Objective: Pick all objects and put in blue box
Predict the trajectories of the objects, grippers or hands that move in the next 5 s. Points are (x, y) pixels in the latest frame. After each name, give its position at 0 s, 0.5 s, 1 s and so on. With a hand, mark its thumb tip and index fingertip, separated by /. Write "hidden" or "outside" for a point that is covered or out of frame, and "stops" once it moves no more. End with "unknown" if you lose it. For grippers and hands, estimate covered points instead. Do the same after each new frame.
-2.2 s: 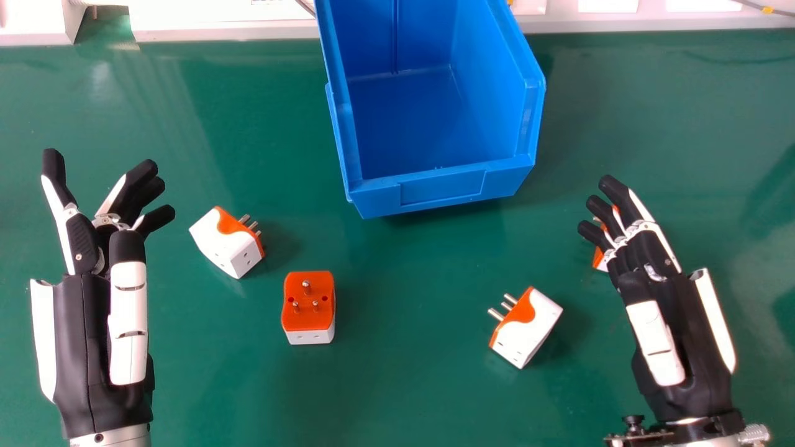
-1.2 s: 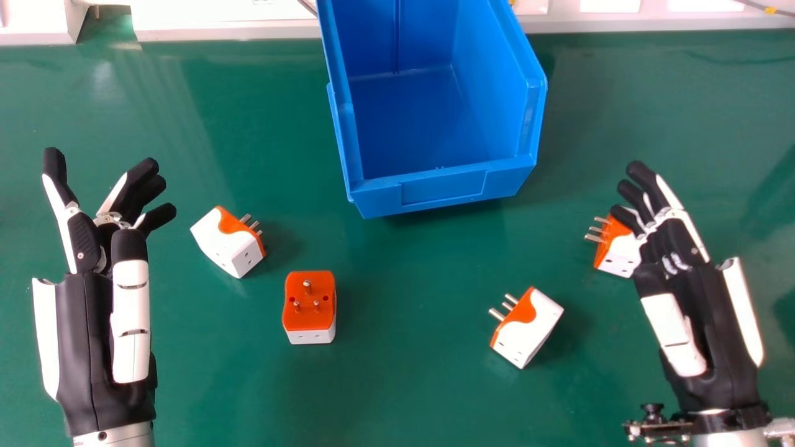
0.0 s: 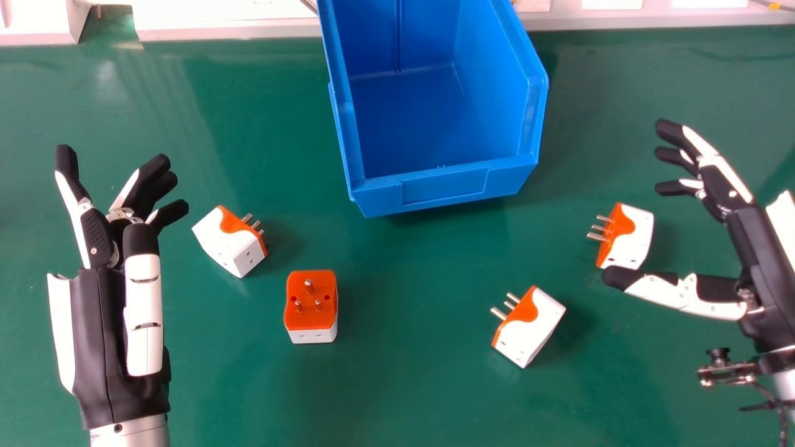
right robot hand: (607, 276)/(661, 125) (607, 292)/(646, 127) (615, 317)/(636, 148) (620, 315)/(632, 152) (621, 301)/(634, 145) (626, 301)/(632, 155) (632, 319)/(624, 181) (633, 323)/(615, 184) (635, 309)/(617, 172) (635, 298)/(616, 161) (625, 300)/(601, 164)

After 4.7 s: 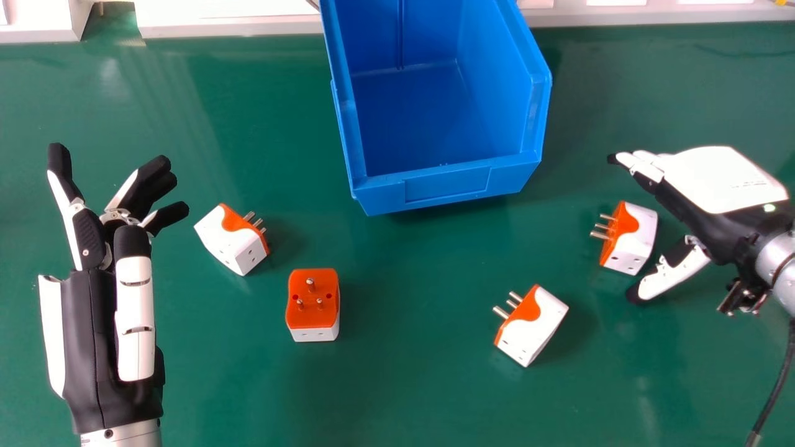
white and orange plug adapter: (625, 238) (625, 238) (625, 238) (625, 238) (631, 240) (635, 241) (631, 215) (625, 172) (601, 128) (555, 85) (491, 71)
left robot hand: (130, 230)/(57, 148) (129, 230)/(55, 148) (129, 230)/(54, 147) (128, 230)/(53, 147) (125, 230)/(51, 148) (123, 231)/(50, 149) (128, 230)/(54, 149) (135, 229)/(62, 148) (138, 227)/(65, 147) (139, 224)/(69, 145) (145, 220)/(75, 145)
right robot hand: (631, 296)/(611, 158) (621, 303)/(595, 168) (621, 300)/(588, 174) (620, 298)/(581, 180) (622, 289)/(593, 203) (624, 283)/(602, 217) (617, 259)/(597, 190) (606, 219)/(589, 143) (583, 179)/(566, 95) (537, 141)/(516, 52) (473, 124)/(449, 37)

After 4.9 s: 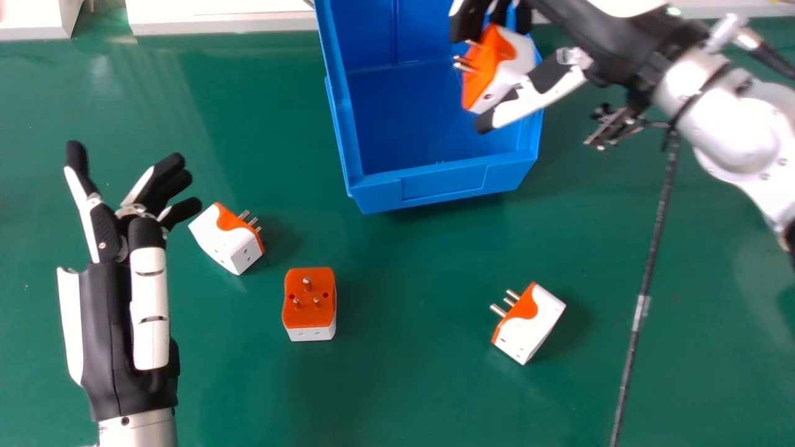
white and orange plug adapter: (498, 70) (462, 75) (447, 85) (450, 87) (448, 92) (433, 95) (391, 70) (395, 75) stops
left robot hand: (144, 221)/(75, 145) (148, 218)/(79, 142) (150, 215)/(81, 139) (152, 215)/(84, 139) (154, 215)/(86, 139) (156, 215)/(86, 140) (156, 218)/(87, 144) (156, 227)/(86, 151) stops
right robot hand: (481, 124)/(456, 35) (443, 125)/(422, 44) (429, 130)/(411, 55) (433, 130)/(415, 58) (431, 134)/(411, 63) (425, 143)/(400, 59) (405, 135)/(371, 2) (447, 83)/(434, 0) (536, 152)/(532, 2) (582, 260)/(571, 77) (584, 322)/(550, 164)

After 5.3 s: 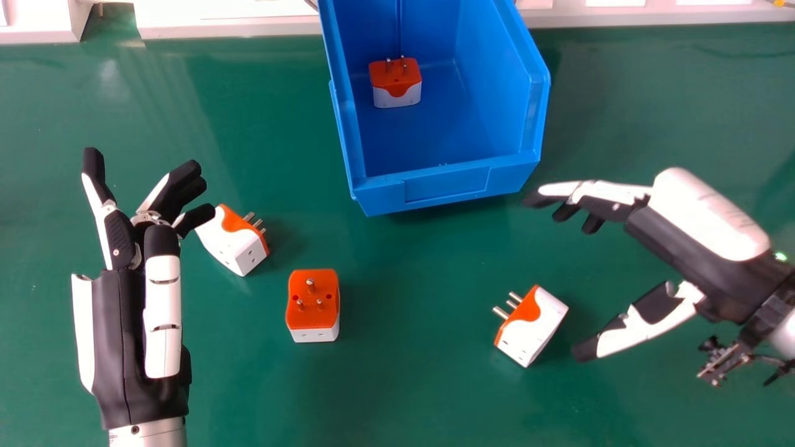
left robot hand: (160, 228)/(93, 153) (159, 228)/(92, 151) (159, 228)/(90, 149) (159, 226)/(90, 147) (158, 225)/(89, 147) (156, 227)/(86, 149) (152, 229)/(82, 152) stops
right robot hand: (579, 351)/(527, 201) (571, 361)/(508, 221) (562, 370)/(491, 232) (551, 380)/(475, 232) (540, 395)/(458, 241) (538, 411)/(447, 261) (556, 395)/(458, 262) (562, 376)/(464, 251) (557, 373)/(455, 249) (552, 374)/(445, 253) (550, 374)/(444, 254)

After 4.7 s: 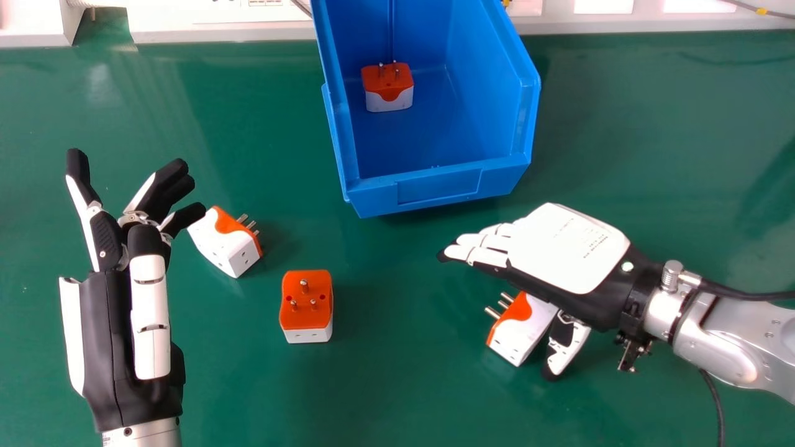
white and orange plug adapter: (528, 325) (528, 325) (528, 325) (522, 323) (515, 321) (513, 302) (516, 246) (499, 165) (466, 88) (454, 62) (453, 69)
left robot hand: (144, 228)/(76, 154) (148, 228)/(82, 153) (146, 227)/(79, 150) (145, 227)/(78, 149) (144, 227)/(77, 150) (146, 227)/(80, 150) (150, 228)/(84, 151) (155, 228)/(89, 152) (161, 228)/(97, 152) stops
right robot hand: (550, 374)/(442, 256) (550, 375)/(445, 253) (550, 375)/(444, 255) (540, 368)/(453, 267) (528, 359)/(464, 282) (519, 338)/(474, 272) (514, 287)/(480, 209) (492, 209)/(467, 120) (457, 131)/(439, 39) (446, 102)/(433, 19) (443, 107)/(433, 29)

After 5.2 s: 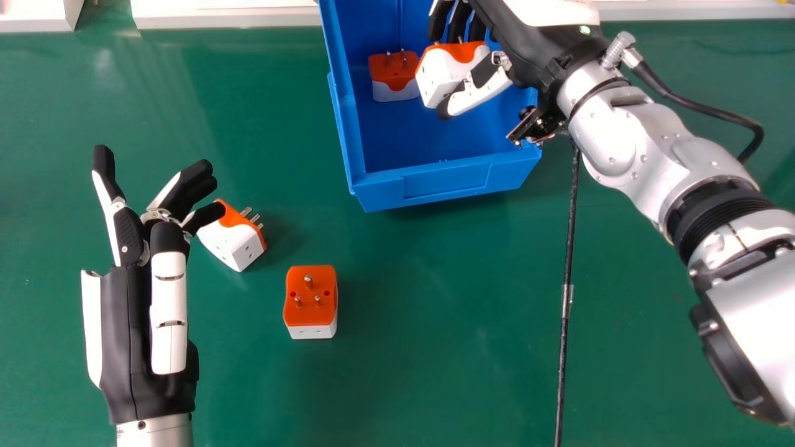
white and orange plug adapter: (455, 73) (445, 80) (435, 83) (430, 84) (422, 112) (441, 86) stops
left robot hand: (166, 226)/(103, 150) (171, 225)/(108, 151) (177, 222)/(114, 148) (189, 221)/(124, 145) (185, 220)/(121, 144) (185, 219)/(122, 143) (184, 220)/(121, 144) (175, 218)/(112, 142) stops
right robot hand: (443, 110)/(435, 35) (436, 115)/(424, 42) (427, 117)/(414, 46) (421, 119)/(410, 48) (409, 129)/(402, 47) (414, 137)/(394, 6) (390, 116)/(371, 1) (456, 151)/(449, 16) (476, 238)/(463, 95) (453, 328)/(419, 189) (421, 376)/(363, 246)

